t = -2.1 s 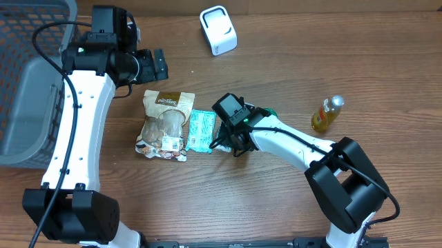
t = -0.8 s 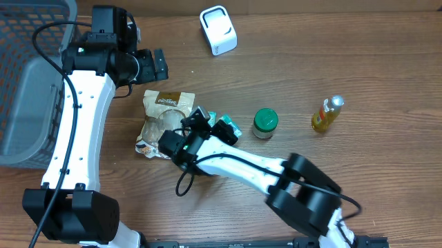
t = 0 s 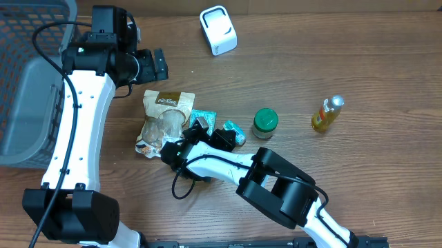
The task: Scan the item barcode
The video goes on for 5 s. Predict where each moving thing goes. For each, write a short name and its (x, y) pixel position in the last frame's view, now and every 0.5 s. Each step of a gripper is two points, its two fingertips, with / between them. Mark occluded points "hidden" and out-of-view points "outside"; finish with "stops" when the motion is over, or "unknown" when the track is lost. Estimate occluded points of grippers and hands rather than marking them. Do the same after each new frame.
robot's right gripper: (235, 136)/(237, 134) (232, 142)/(240, 132) (228, 132)/(239, 123) (233, 136)/(246, 129) (231, 136)/(236, 134) (237, 136)/(241, 135) (232, 137)/(236, 136) (229, 137)/(233, 135) (226, 138)/(230, 137) (225, 138)/(229, 137) (227, 138)/(233, 137)

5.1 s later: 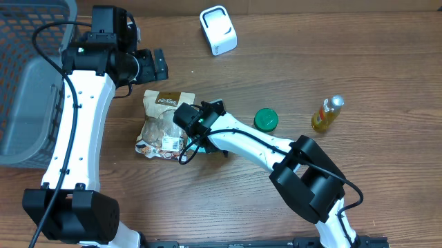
robot's right gripper: (227, 138)/(233, 137) (223, 139)/(233, 136) (219, 138)/(231, 135) (212, 133)/(225, 130) (222, 130)/(238, 129) (219, 136)/(234, 135) (210, 137)/(241, 135) (223, 137)/(231, 137) (228, 133)/(233, 133) (233, 135)/(237, 135) (223, 133)/(228, 134)

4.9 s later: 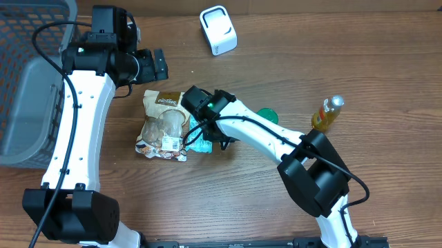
white jar with green lid: (265, 123) (265, 123) (265, 123) (265, 123) (265, 123) (265, 123) (265, 123) (265, 123) (262, 123) (251, 120) (250, 120)
robot's right gripper: (224, 134)/(229, 135) (225, 130)/(230, 130) (228, 132)/(234, 132) (223, 127)/(241, 128) (218, 108)/(237, 109) (231, 104)/(251, 106) (245, 100)/(278, 105) (249, 111)/(282, 117) (246, 121)/(277, 128) (226, 122)/(257, 133) (235, 122)/(267, 125)

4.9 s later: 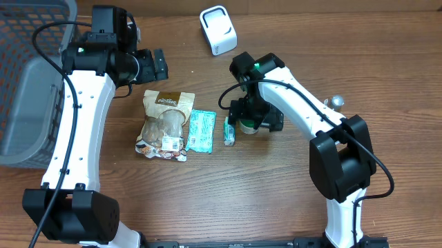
white jar with green lid: (250, 120) (250, 120) (250, 120) (253, 119) (257, 119) (260, 118) stops
robot's right gripper: (237, 126)/(269, 130) (234, 119)/(266, 117) (236, 118)/(267, 115) (235, 114)/(263, 111) (242, 113)/(265, 112) (251, 113)/(275, 113) (246, 113)/(278, 111) (248, 121)/(278, 118) (250, 121)/(276, 118) (252, 121)/(274, 119) (252, 122)/(270, 120)

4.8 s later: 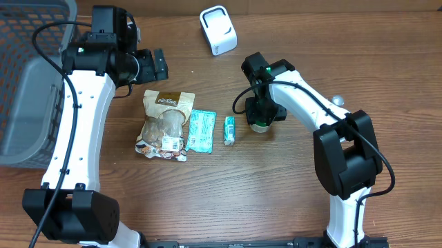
white jar with green lid: (260, 118) (262, 118) (265, 118) (267, 118) (267, 118) (267, 118) (267, 118) (267, 118) (267, 118) (269, 118) (271, 124)
robot's right gripper: (253, 121)/(271, 120) (252, 121)/(270, 120) (258, 119)/(276, 121) (260, 119)/(278, 121) (258, 119)/(280, 121) (253, 118)/(284, 122) (255, 119)/(283, 122) (255, 119)/(283, 122) (256, 119)/(282, 122) (259, 119)/(281, 120) (262, 119)/(280, 119)

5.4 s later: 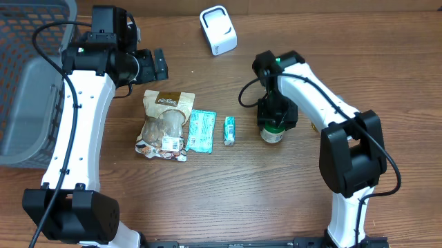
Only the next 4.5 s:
white jar with green lid: (273, 129) (258, 141) (248, 141) (245, 141) (242, 140) stops
robot's right gripper: (265, 128)/(283, 129) (247, 139)/(265, 145) (239, 138)/(256, 146) (237, 138)/(254, 146) (233, 137)/(249, 146) stops

